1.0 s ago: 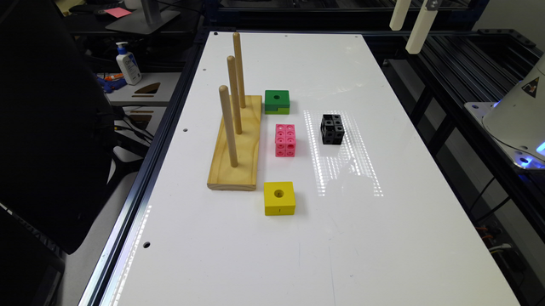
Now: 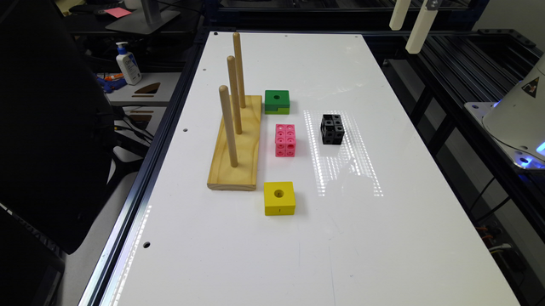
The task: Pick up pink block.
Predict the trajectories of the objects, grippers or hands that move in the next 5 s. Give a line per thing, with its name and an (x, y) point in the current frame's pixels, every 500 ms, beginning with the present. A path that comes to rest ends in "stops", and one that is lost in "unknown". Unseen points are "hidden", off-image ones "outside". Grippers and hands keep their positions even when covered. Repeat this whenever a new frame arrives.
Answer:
gripper: (400, 34) (396, 32) (378, 33) (356, 33) (338, 34) (318, 40) (315, 48) (313, 65) (311, 79) (307, 96) (300, 112)

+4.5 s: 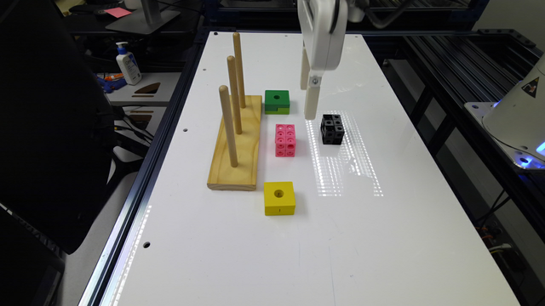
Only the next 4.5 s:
pink block: (285, 140) (285, 140) (285, 140) (285, 140) (285, 140) (285, 141) (285, 142) (285, 140) (286, 130) (286, 118)
gripper: (307, 96) (300, 112) (296, 111) (291, 129) (291, 136) (291, 140) (285, 141) (286, 141) (286, 129) (289, 106)

